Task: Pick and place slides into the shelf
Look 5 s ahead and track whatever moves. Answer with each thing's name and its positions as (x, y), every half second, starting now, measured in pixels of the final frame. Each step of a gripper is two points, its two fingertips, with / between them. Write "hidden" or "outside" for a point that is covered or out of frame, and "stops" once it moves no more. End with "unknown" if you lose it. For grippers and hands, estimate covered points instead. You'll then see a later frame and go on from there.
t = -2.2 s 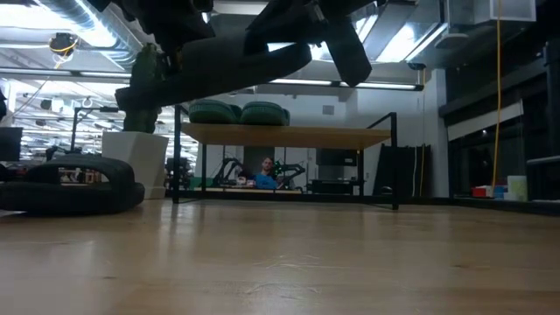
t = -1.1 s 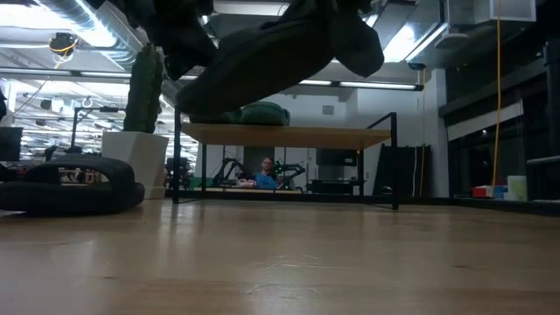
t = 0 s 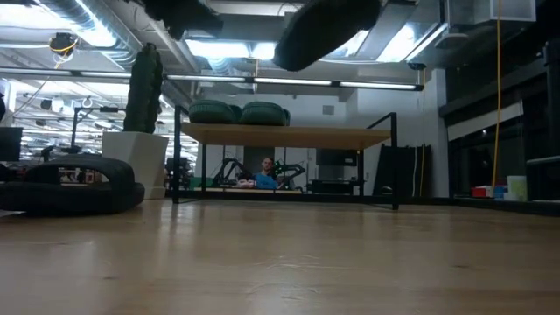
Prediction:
black slide sandal: (324, 32) (332, 62) (339, 86) (339, 92) (335, 103) (336, 110) (329, 115) (321, 116) stops
robot's left gripper: (220, 28)/(220, 28) (226, 38)/(226, 38) (217, 54)/(217, 54) (214, 49)/(214, 49) (207, 38)/(207, 38) stops
robot's right gripper: (333, 5)/(333, 4) (342, 39)/(342, 38) (345, 63)/(345, 63) (346, 75)/(346, 75) (340, 82)/(340, 81) (333, 95)/(333, 95) (323, 105)/(323, 105) (315, 110)/(315, 109) (313, 108)/(313, 108) (312, 109)/(312, 109) (319, 105)/(319, 105)

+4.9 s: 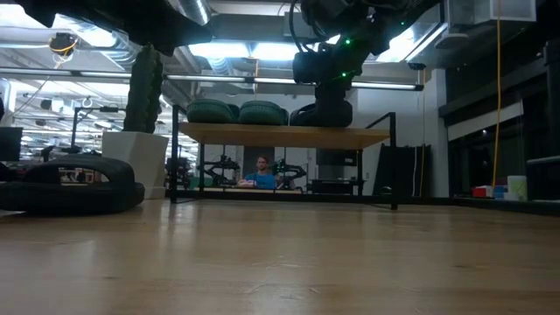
black slide sandal: (321, 115) (322, 111) (320, 101) (315, 108) (309, 113) (306, 114) (303, 114) stops
robot's right gripper: (315, 107)/(315, 107) (316, 101)/(316, 101) (318, 84)/(318, 84) (313, 93)/(313, 93) (305, 107)/(305, 106) (302, 107)/(302, 105) (298, 105)/(298, 100) (298, 104)/(299, 97) (298, 103)/(299, 96) (291, 65)/(293, 60) (324, 93)/(324, 93)

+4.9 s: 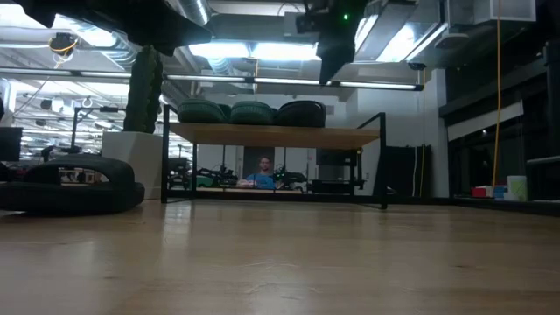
robot's left gripper: (210, 38)/(210, 38) (210, 38)/(210, 38) (210, 38)/(210, 38) (210, 38)/(210, 38) (210, 38)/(210, 38) (209, 42)/(209, 42) (192, 37)/(192, 37) (172, 47)/(171, 47) (156, 70)/(156, 70) (140, 68)/(138, 66) (120, 82)/(106, 70)
robot's right gripper: (320, 87)/(321, 87) (329, 108)/(329, 108) (323, 132)/(323, 132) (316, 132)/(316, 132) (323, 128)/(323, 128) (322, 89)/(322, 89) (329, 58)/(329, 58) (329, 52)/(329, 52) (310, 70)/(310, 70) (297, 85)/(297, 85) (296, 79)/(296, 79)

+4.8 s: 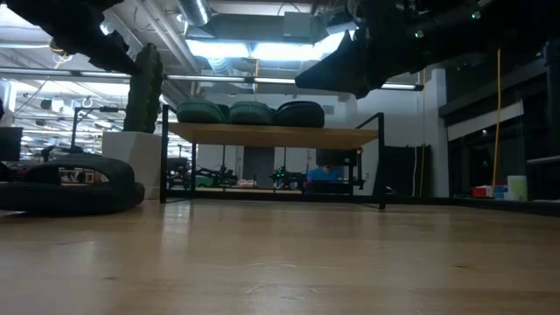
black slide sandal: (69, 187) (69, 187) (69, 187) (69, 187) (65, 188) (65, 187) (69, 187) (69, 187) (69, 190) (71, 189) (120, 162)
robot's left gripper: (142, 74)/(133, 67) (110, 101)/(101, 88) (116, 131)/(112, 125) (100, 153)/(95, 146) (86, 160)/(80, 152) (91, 158)/(86, 149) (98, 149)/(97, 147) (102, 152)/(100, 146) (89, 164)/(86, 156) (82, 165)/(80, 162) (108, 143)/(108, 143)

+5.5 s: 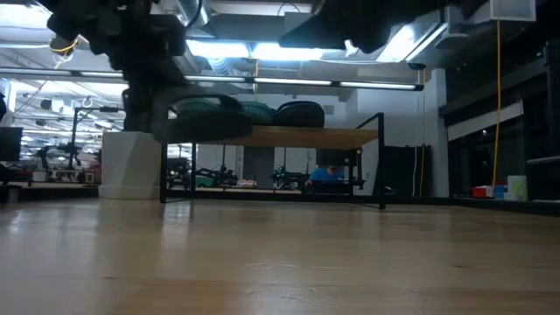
black slide sandal: (201, 117) (227, 89) (235, 93) (239, 83) (240, 81) (239, 80) (239, 80) (232, 70) (256, 57) (279, 44) (303, 31)
robot's left gripper: (184, 88)/(184, 88) (217, 58)/(217, 58) (225, 62)/(225, 62) (228, 47)/(228, 47) (227, 46)/(227, 46) (226, 43)/(226, 43) (226, 44)/(226, 44) (225, 48)/(225, 36) (223, 37)/(222, 23) (222, 28)/(221, 25) (219, 19)/(219, 19)
robot's right gripper: (280, 41)/(280, 41) (286, 26)/(285, 22) (261, 30)/(261, 21) (253, 60)/(252, 50) (259, 63)/(257, 52) (265, 64)/(263, 54) (264, 60)/(264, 58) (259, 38)/(259, 37) (279, 35)/(279, 35) (306, 9)/(306, 9) outside

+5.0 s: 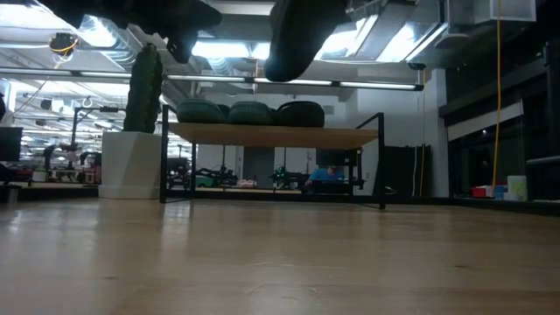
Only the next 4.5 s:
black slide sandal: (303, 31) (353, 43) (371, 53) (377, 53) (374, 54) (337, 52) (332, 45) (354, 59) (358, 83) (355, 93)
robot's left gripper: (219, 19)/(219, 19) (222, 27)/(222, 27) (225, 34)/(225, 34) (226, 30)/(226, 30) (227, 32)/(227, 32) (227, 34)/(227, 34) (227, 35)/(227, 35) stops
robot's right gripper: outside (350, 16)/(350, 16) (375, 29)/(375, 29) (395, 32)/(395, 32) (380, 30)/(380, 30) (348, 32)/(348, 32) (341, 10)/(341, 10) (366, 30)/(366, 30) (361, 62)/(361, 62) (358, 69)/(358, 69)

